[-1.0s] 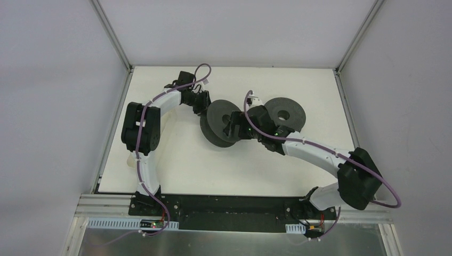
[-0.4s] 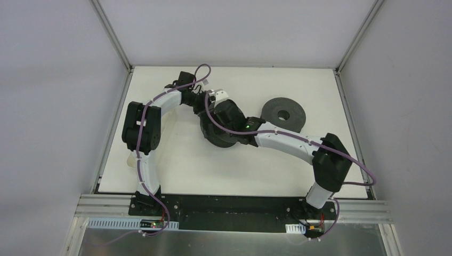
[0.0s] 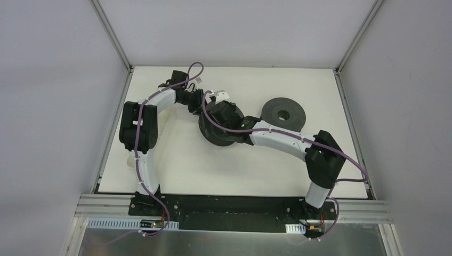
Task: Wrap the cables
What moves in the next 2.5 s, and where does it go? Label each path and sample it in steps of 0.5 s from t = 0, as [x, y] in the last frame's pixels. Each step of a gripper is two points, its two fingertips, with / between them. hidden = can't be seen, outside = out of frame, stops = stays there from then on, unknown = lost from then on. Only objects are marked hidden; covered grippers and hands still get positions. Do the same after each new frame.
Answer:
robot's left gripper: [211, 114]/[213, 113] [209, 115]/[211, 113] [205, 118]/[207, 116] [201, 110]/[203, 109] [197, 122]/[212, 130] [182, 131]/[199, 140]
robot's right gripper: [208, 127]/[225, 121] [211, 126]/[228, 122] [211, 128]/[229, 124] [222, 125]/[243, 121] [259, 137]/[280, 141] [272, 147]/[291, 153]

